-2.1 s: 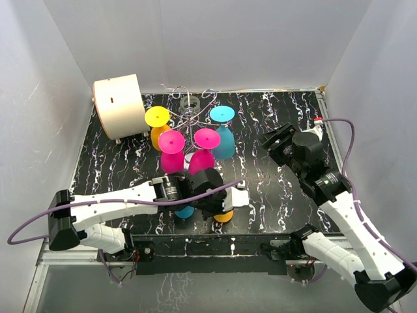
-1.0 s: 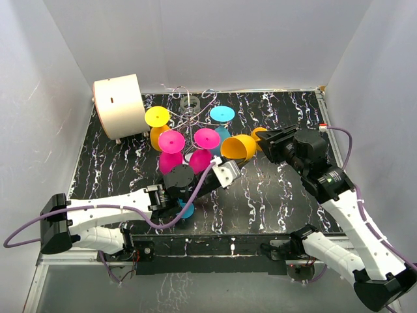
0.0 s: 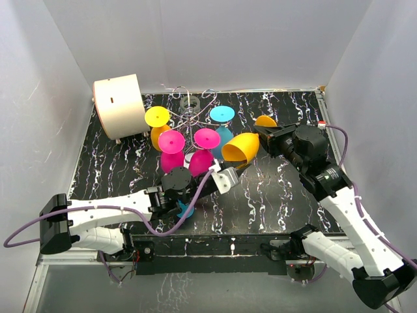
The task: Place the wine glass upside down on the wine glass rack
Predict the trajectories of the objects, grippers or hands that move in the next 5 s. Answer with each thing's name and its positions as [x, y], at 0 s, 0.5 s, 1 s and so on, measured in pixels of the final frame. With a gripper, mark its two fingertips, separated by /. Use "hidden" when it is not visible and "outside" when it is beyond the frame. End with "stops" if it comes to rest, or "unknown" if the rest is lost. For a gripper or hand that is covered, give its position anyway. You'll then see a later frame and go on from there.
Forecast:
yellow plastic wine glass: [246, 142] [257, 144] [264, 144] [264, 142] [267, 140] [267, 135] [268, 130] [268, 121] [263, 112] [256, 105] [251, 100]
robot's left gripper: [251, 161]/[252, 163] [239, 154]/[250, 177] [234, 135]/[252, 165] [242, 123]/[262, 141] [252, 118]/[264, 118] [263, 109]/[267, 106] [265, 110]/[265, 109] [262, 105]/[262, 104] [255, 94]/[255, 94] [247, 88]/[248, 88] [243, 85]/[244, 85]
robot's right gripper: [256, 128]/[256, 130] [268, 123]/[268, 125] [271, 118]/[272, 119] [262, 115]/[264, 114] [265, 119]/[267, 118] [265, 119]/[268, 116] [261, 115]/[264, 113] [256, 121]/[272, 109] [274, 108]/[285, 104] [263, 103]/[268, 108] [260, 95]/[263, 98]

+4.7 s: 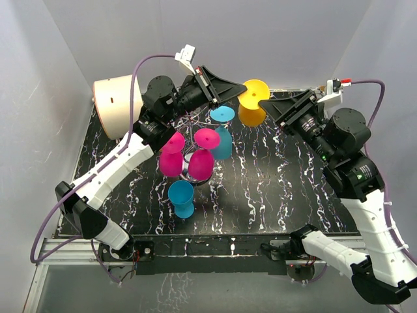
yellow plastic wine glass: [253, 102] [250, 98] [251, 90] [236, 86] [216, 86] [201, 91] [196, 98] [198, 102] [202, 103] [208, 103] [218, 99]
robot's left gripper: [246, 88]/[246, 87] [242, 85]/[242, 85] [227, 89]/[232, 84] [161, 91]/[177, 91] [125, 121]/[145, 121] [121, 122]/[144, 121] [105, 123]/[131, 118] [103, 123]/[129, 117] [105, 122]/[131, 116] stops
robot's right gripper: [262, 101]/[266, 105] [257, 93]/[258, 95] [255, 85]/[256, 86] [235, 77]/[237, 78] [213, 72]/[214, 73] [201, 83]/[201, 84] [196, 88]/[197, 89] [197, 92]/[198, 93] [201, 93]/[202, 94] [207, 93]/[208, 94] [214, 90]/[215, 91]

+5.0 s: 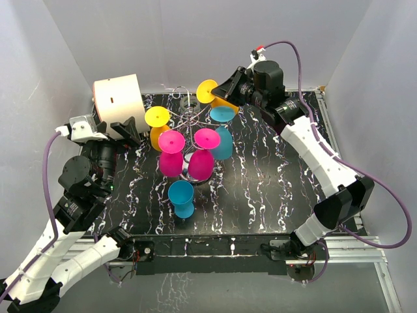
yellow plastic wine glass: [218, 99] [219, 99] [216, 105] [210, 108] stops
blue plastic wine glass: [182, 199] [182, 199] [182, 199] [182, 199] [182, 199] [182, 199] [182, 199] [182, 199] [182, 199] [196, 191] [211, 168]
robot's left gripper: [107, 121]/[133, 116] [111, 120]/[138, 116] [112, 120]/[138, 116] [122, 118]/[149, 119] [159, 132]/[179, 149] [186, 173]/[193, 188] [181, 186]/[187, 198] [182, 194]/[187, 207] [186, 202]/[188, 209] [196, 197]/[196, 198] [213, 183]/[213, 184]
robot's right gripper: [213, 90]/[214, 91] [213, 89]/[214, 90] [211, 88]/[214, 90] [210, 84]/[217, 88] [216, 85]/[225, 91] [238, 102]/[245, 107] [244, 112]/[251, 118] [250, 117]/[258, 124] [256, 118]/[264, 125] [260, 121]/[267, 129] [259, 126]/[266, 134]

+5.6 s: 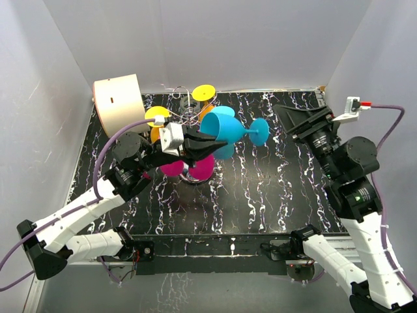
blue plastic wine glass: [233, 129] [236, 103] [243, 94] [252, 103] [256, 107] [257, 107] [263, 112] [278, 126] [284, 139] [279, 139] [275, 132]
robot's left gripper: [227, 140]/[228, 141] [234, 116]/[235, 117] [244, 110]/[244, 111] [253, 120]/[254, 121] [258, 125]/[258, 126] [260, 127]/[260, 129] [249, 127]/[255, 146] [230, 134]/[240, 155] [224, 130]/[239, 153] [254, 112]/[268, 127] [270, 118]/[283, 120]
robot's right gripper: [275, 105]/[281, 109] [277, 98]/[281, 105] [271, 97]/[271, 107] [274, 95]/[271, 106] [272, 95]/[269, 104] [269, 94]/[268, 99] [271, 93]/[271, 95] [294, 104]/[296, 106] [290, 120]/[293, 119] [279, 121]/[282, 120] [272, 116]/[275, 114]

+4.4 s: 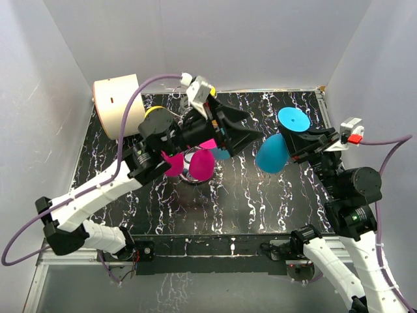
blue plastic wine glass: [280, 140] [275, 132] [276, 129] [276, 121] [280, 114] [272, 95] [258, 73] [222, 50] [174, 51] [148, 63] [156, 84]
robot's left gripper: [249, 115]/[263, 132] [269, 118]/[283, 121] [275, 113]/[280, 112] [277, 108]/[278, 108] [280, 105]/[280, 105] [274, 89]/[275, 89] [253, 63]/[253, 62] [216, 38]/[216, 38] [166, 39]/[166, 39] [140, 51]/[141, 50] [149, 71]/[149, 70]
robot's right gripper: [281, 123]/[283, 121] [272, 116]/[275, 114] [273, 116]/[275, 114] [271, 110]/[274, 108] [273, 112]/[282, 105] [278, 122]/[299, 111] [288, 129]/[309, 120] [290, 134]/[310, 125] stops

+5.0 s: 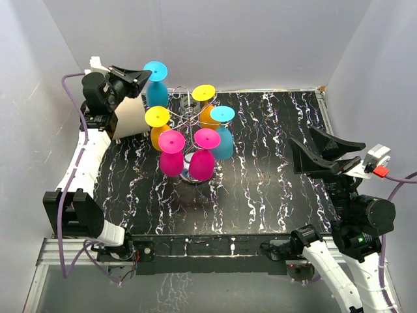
blue plastic wine glass: [156, 85] [157, 91] [158, 97] [168, 101] [177, 104] [181, 98] [177, 97] [171, 101] [170, 103] [173, 105] [179, 108]
robot's left gripper: [149, 72]/[149, 71] [151, 77]/[151, 76] [152, 85]/[152, 85] [163, 88]/[163, 88] [174, 92]/[174, 92] [177, 84]/[177, 83] [173, 82]/[174, 81] [168, 87]/[168, 86] [167, 89]/[168, 88] [165, 92]/[166, 90] [161, 96]/[163, 94]
robot's right gripper: [291, 136]/[310, 126] [291, 136]/[309, 126] [283, 132]/[301, 122] [284, 132]/[302, 122] [285, 133]/[302, 123] [286, 133]/[303, 123] [288, 134]/[306, 125] stops

